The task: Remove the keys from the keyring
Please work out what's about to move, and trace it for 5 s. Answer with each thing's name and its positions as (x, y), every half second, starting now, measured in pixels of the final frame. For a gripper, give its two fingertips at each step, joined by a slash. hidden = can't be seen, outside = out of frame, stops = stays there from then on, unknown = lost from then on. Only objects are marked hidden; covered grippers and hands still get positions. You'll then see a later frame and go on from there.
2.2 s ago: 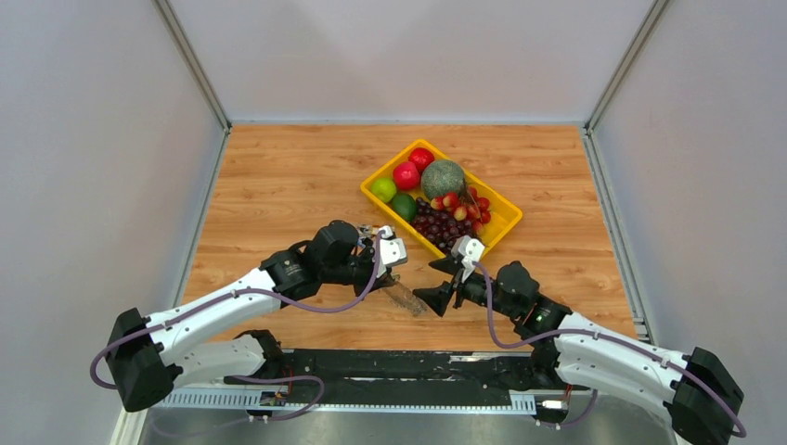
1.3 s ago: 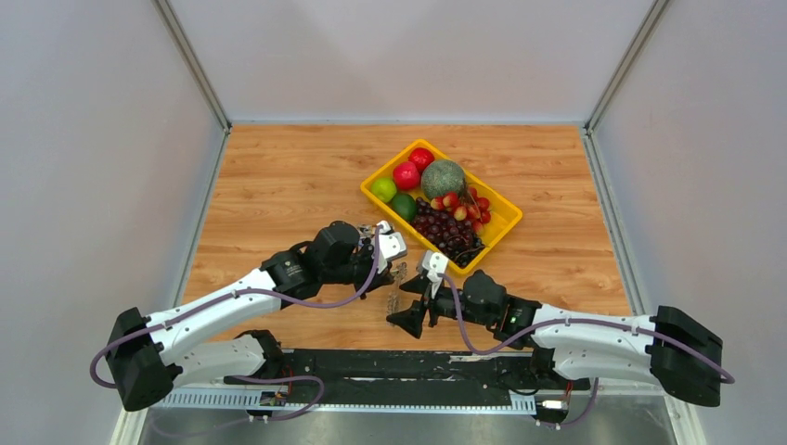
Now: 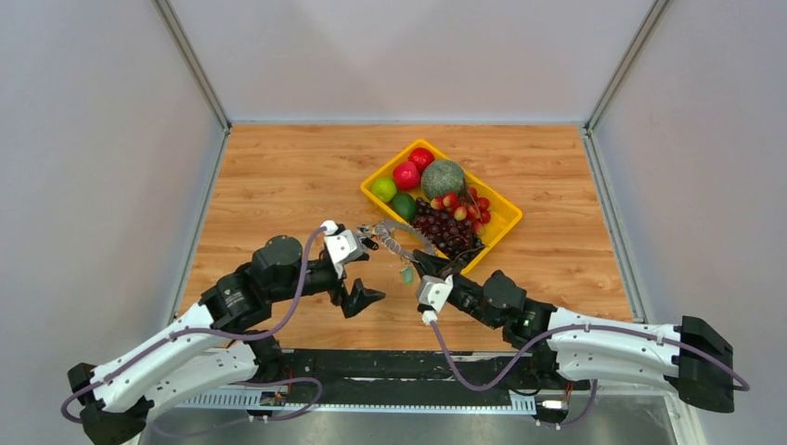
robot's left gripper: (369, 258)/(385, 293) (347, 232)/(360, 275) (354, 229)/(360, 272) (373, 265)/(373, 265) (372, 264)/(372, 264) (375, 256)/(375, 256) (376, 257)/(376, 257) (377, 260)/(377, 260) (379, 264)/(379, 264) stops
robot's right gripper: (413, 255)/(413, 254) (406, 249)/(406, 248) (401, 257)/(401, 257) (397, 262)/(397, 261) (403, 273)/(405, 246) (413, 270)/(429, 247) (400, 277)/(414, 256) (392, 283)/(402, 263) (394, 275)/(394, 275) (405, 270)/(405, 270) (410, 269)/(410, 269)

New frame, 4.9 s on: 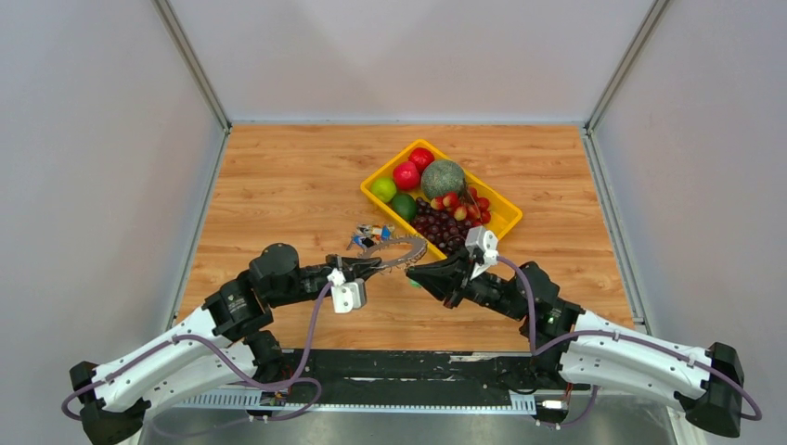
robot's right gripper: (408, 270)/(408, 270) (412, 268)/(412, 268) (406, 264)/(406, 263) (403, 264)/(403, 264) (403, 260)/(403, 260) (415, 262)/(421, 248) (420, 274)/(424, 267) (409, 293)/(415, 280) (407, 288)/(416, 272) (401, 284)/(408, 272) (408, 276)/(411, 272)

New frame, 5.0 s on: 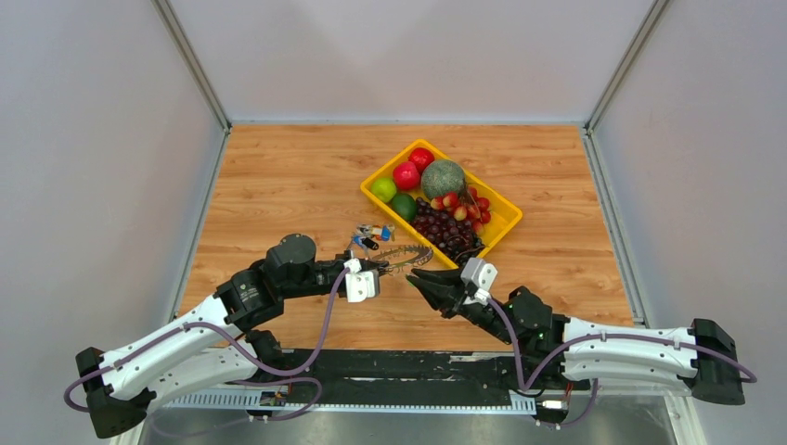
large grey metal keyring with small clips: (400, 258) (400, 258) (400, 258) (399, 259) (397, 259) (397, 256) (392, 247) (386, 236) stops
key with green tag: (412, 277) (410, 276) (408, 275) (404, 276) (399, 278) (399, 275) (403, 260) (408, 237) stops
robot's left gripper: (388, 268)/(388, 269) (388, 268)/(388, 269) (388, 268)/(388, 270) (388, 268)/(389, 270) (387, 269)/(387, 271) (386, 267)/(386, 269) (382, 259)/(383, 260) (378, 253)/(379, 254) stops
robot's right gripper: (408, 276)/(411, 271) (408, 276)/(410, 274) (408, 275)/(408, 275) (402, 276)/(402, 276) (395, 279)/(396, 279) (411, 284)/(416, 274) (404, 296)/(407, 289) (376, 301)/(388, 281) (360, 305)/(381, 274) (348, 295)/(375, 263) (360, 278)/(393, 252)

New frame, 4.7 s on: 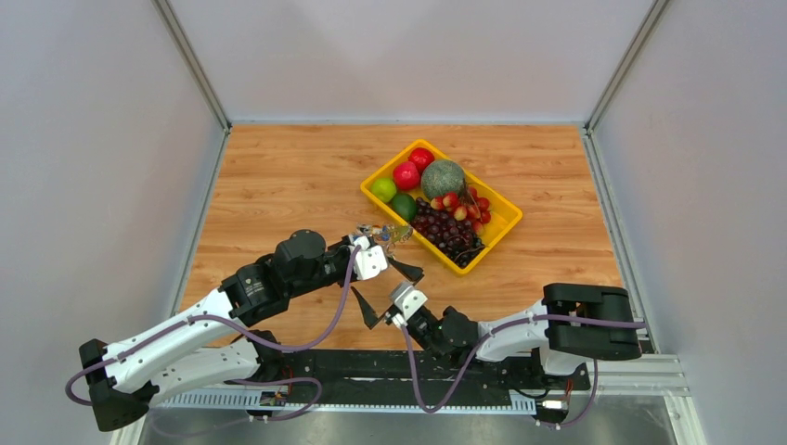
large grey metal keyring with small clips: (382, 234) (382, 234) (382, 234) (382, 234) (382, 234) (382, 234) (388, 248) (387, 260) (387, 265) (392, 260) (396, 256)
key with green tag: (403, 235) (403, 235) (403, 235) (403, 235) (403, 235) (403, 235) (394, 263) (387, 282) (385, 291) (391, 287) (396, 283)
robot's left gripper: (376, 251)/(376, 252) (376, 251)/(376, 252) (376, 251)/(376, 252) (376, 251)/(376, 252) (376, 251)/(376, 252) (376, 252)/(377, 253) (380, 261)/(380, 263) (375, 272)/(375, 273) (373, 274)/(373, 280) (358, 262)/(364, 296) (363, 261)/(364, 280)
robot's right gripper: (353, 284)/(384, 255) (368, 277)/(398, 253) (375, 276)/(398, 257) (378, 272)/(396, 256) (387, 265)/(410, 250) (396, 262)/(411, 251) (411, 255)/(429, 229) (402, 278)/(409, 251) (397, 264)/(399, 256) (408, 244)/(410, 237) (409, 251)/(411, 244)

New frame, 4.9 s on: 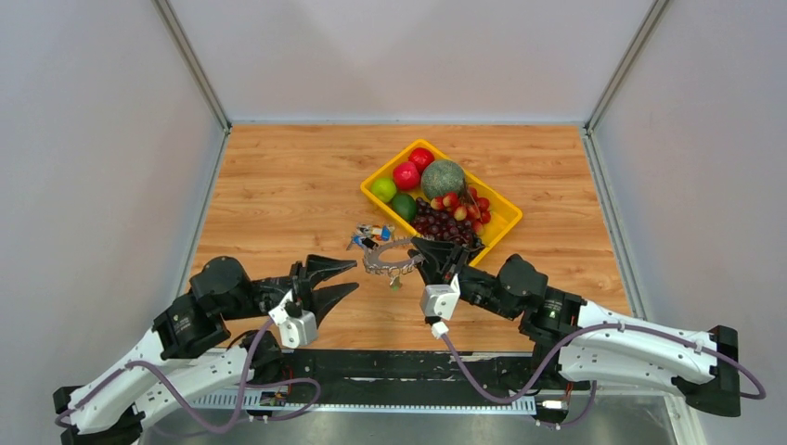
large grey metal keyring with small clips: (396, 256) (398, 258) (397, 262) (397, 260) (396, 259) (397, 269) (400, 289) (403, 303) (405, 313) stops
key with green tag: (396, 283) (398, 281) (396, 281) hidden hidden hidden (403, 288) (413, 298) (416, 307) stops
robot's left gripper: (358, 265)/(360, 284) (386, 267)/(381, 284) (396, 277)/(388, 290) (398, 262)/(391, 270) (394, 260)/(393, 261) (394, 261)/(394, 261) (404, 281)/(404, 281) (396, 285)/(396, 285) (409, 297)/(409, 297) stops
robot's right gripper: (409, 249)/(411, 242) (411, 252)/(413, 244) (410, 251)/(412, 244) (410, 251)/(412, 243) (411, 250)/(412, 242) (409, 251)/(410, 243) (413, 281)/(421, 251) (434, 278)/(449, 257) (411, 294)/(415, 286) (419, 293)/(423, 283) (409, 304)/(410, 302)

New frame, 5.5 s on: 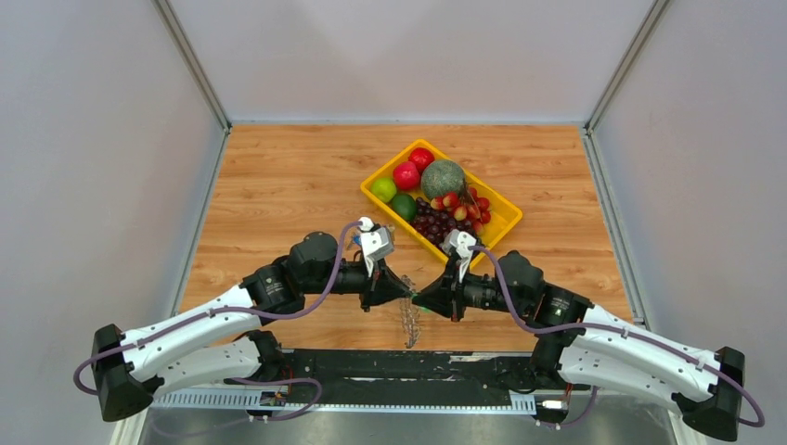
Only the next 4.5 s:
robot's left gripper: (410, 290)/(410, 290) (394, 277)/(399, 290) (393, 281)/(396, 302) (393, 275)/(395, 299) (398, 278)/(399, 293) (403, 283)/(404, 297) (407, 289)/(407, 292) (405, 287)/(405, 287) (407, 288)/(407, 288) (400, 289)/(400, 289)
robot's right gripper: (413, 299)/(413, 299) (415, 293)/(415, 293) (413, 290)/(413, 290) (409, 291)/(409, 290) (408, 290)/(408, 290) (408, 291)/(408, 290) (408, 291)/(408, 291) (422, 296)/(422, 296) (424, 298)/(425, 297) (424, 307)/(430, 296)

